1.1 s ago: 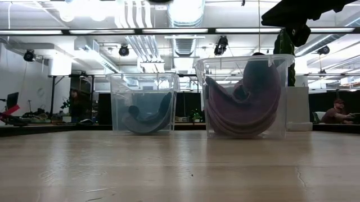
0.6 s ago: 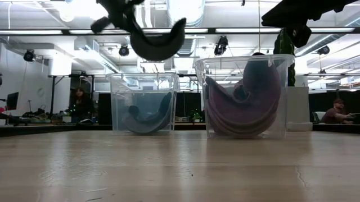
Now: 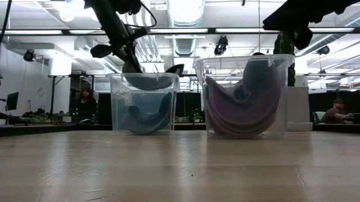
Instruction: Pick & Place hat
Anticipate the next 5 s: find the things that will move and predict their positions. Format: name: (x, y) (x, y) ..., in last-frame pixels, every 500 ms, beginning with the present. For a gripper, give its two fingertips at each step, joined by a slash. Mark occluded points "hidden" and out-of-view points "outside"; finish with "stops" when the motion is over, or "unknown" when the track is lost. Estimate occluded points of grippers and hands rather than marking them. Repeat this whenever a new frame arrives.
blue-gray cap: (151, 76) (153, 88) (154, 93) (152, 95) (150, 94) (150, 93) (149, 98) (149, 99) (149, 101) (151, 103) (151, 104)
dark teal cap: (147, 116) (154, 116) (155, 117) (153, 117) stops
clear plastic bin: (143, 103) (152, 103) (155, 103) (152, 103) stops
robot's left gripper: (136, 66)/(136, 66) (138, 81)/(139, 81) (138, 86)/(142, 85) (133, 87)/(139, 85) (133, 78)/(145, 71) (139, 58)/(150, 50) (142, 61)/(153, 54) (140, 87)/(152, 81) (149, 98)/(160, 92) (156, 62)/(166, 53) outside
robot's right gripper: (264, 24)/(263, 27) (264, 26)/(264, 29) (264, 26)/(264, 29) (264, 26)/(264, 29) (264, 26)/(264, 29) (264, 26)/(264, 29) (264, 26)/(264, 29) (264, 26)/(264, 29) (264, 26)/(264, 30) (265, 28)/(265, 32) (274, 18)/(273, 21)

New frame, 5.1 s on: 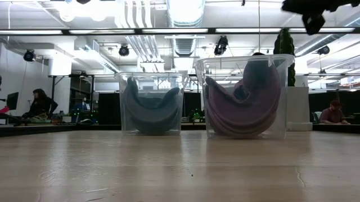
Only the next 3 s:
robot's left gripper: outside (101, 27)/(96, 8) (87, 24)/(69, 3) (92, 47)/(82, 31) (92, 54)/(82, 42) stops
robot's right gripper: (280, 8)/(279, 11) outside outside (313, 2)/(310, 6) (306, 26)/(303, 29) (312, 28)/(307, 31) (311, 29)/(307, 32)

